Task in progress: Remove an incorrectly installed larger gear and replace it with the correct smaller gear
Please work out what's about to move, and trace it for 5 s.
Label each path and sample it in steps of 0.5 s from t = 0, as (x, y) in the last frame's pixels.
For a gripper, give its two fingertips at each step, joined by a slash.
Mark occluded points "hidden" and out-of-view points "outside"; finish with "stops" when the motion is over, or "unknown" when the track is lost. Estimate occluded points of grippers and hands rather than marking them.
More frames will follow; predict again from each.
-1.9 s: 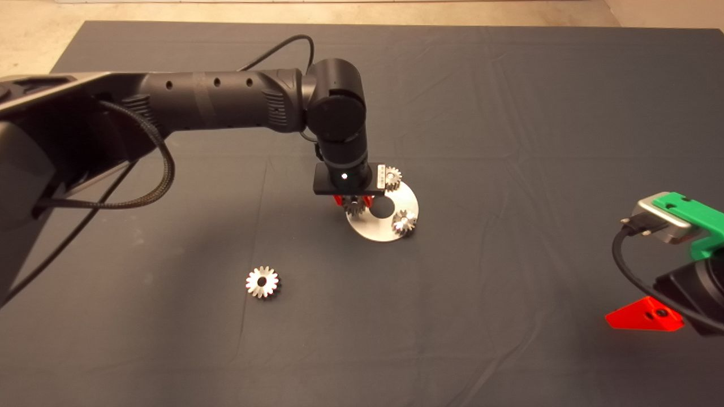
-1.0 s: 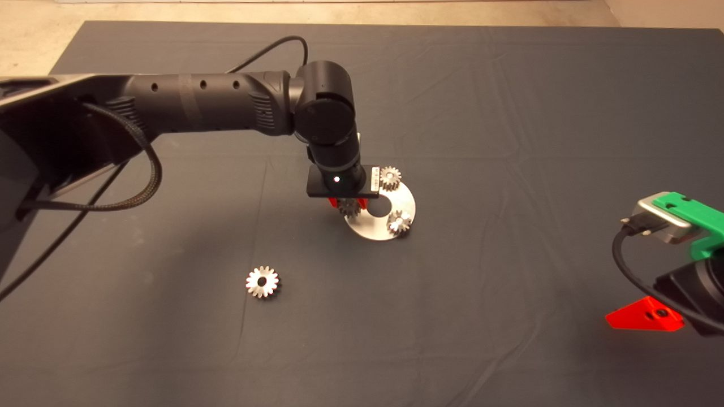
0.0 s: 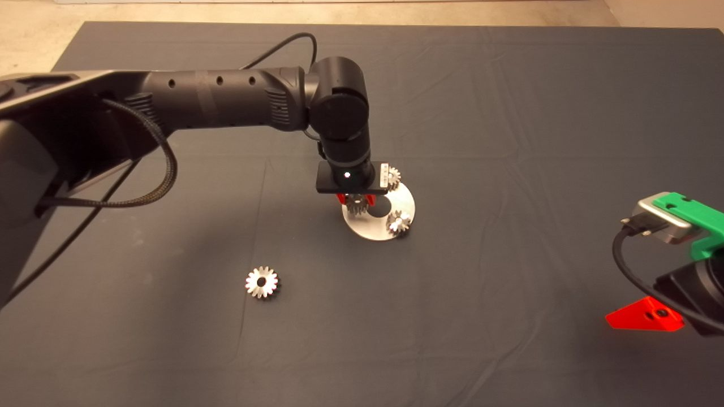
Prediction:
robot's left gripper: (349, 202)/(365, 202) (345, 202)/(361, 202) (341, 200)/(357, 200) (342, 200)/(358, 200) (342, 201)/(358, 201) (340, 203)/(356, 203) (340, 203)/(356, 203) (337, 203)/(357, 203) (321, 197)/(348, 199) (276, 238)/(313, 243) (233, 273)/(281, 278)

